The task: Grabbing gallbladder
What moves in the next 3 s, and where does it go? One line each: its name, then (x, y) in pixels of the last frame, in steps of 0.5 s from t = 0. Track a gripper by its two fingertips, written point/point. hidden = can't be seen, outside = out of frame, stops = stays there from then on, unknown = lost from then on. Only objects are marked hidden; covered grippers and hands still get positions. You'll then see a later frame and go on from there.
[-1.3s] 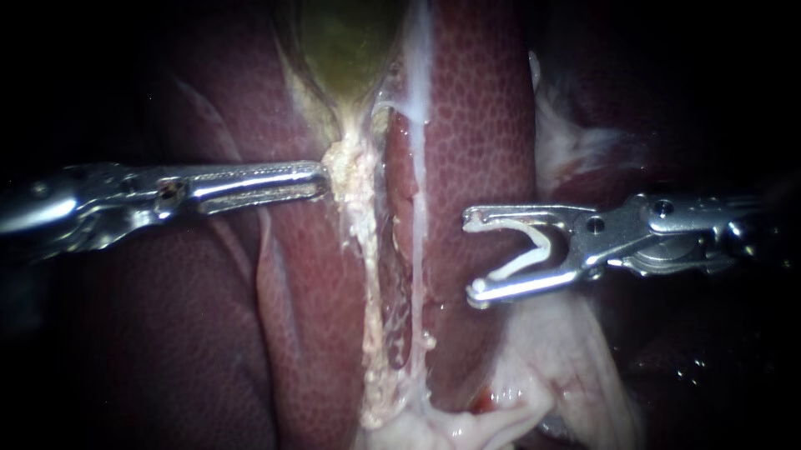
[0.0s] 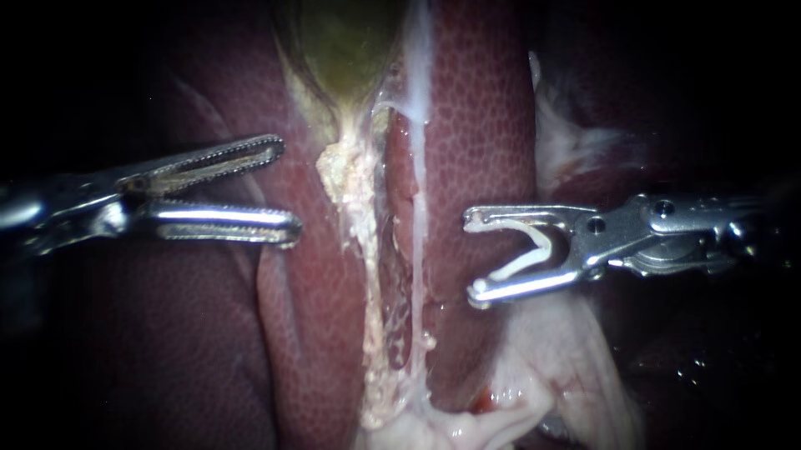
green gallbladder with pale neck: (347, 77) (347, 76) (348, 76) (349, 76) (345, 76) (337, 75) (329, 74)
left gripper: (280, 146)/(299, 231) (317, 143)/(334, 226) (338, 149)/(355, 209) (346, 164)/(355, 188) (330, 162)/(334, 171) (300, 146)/(303, 155) (270, 130)/(273, 140)

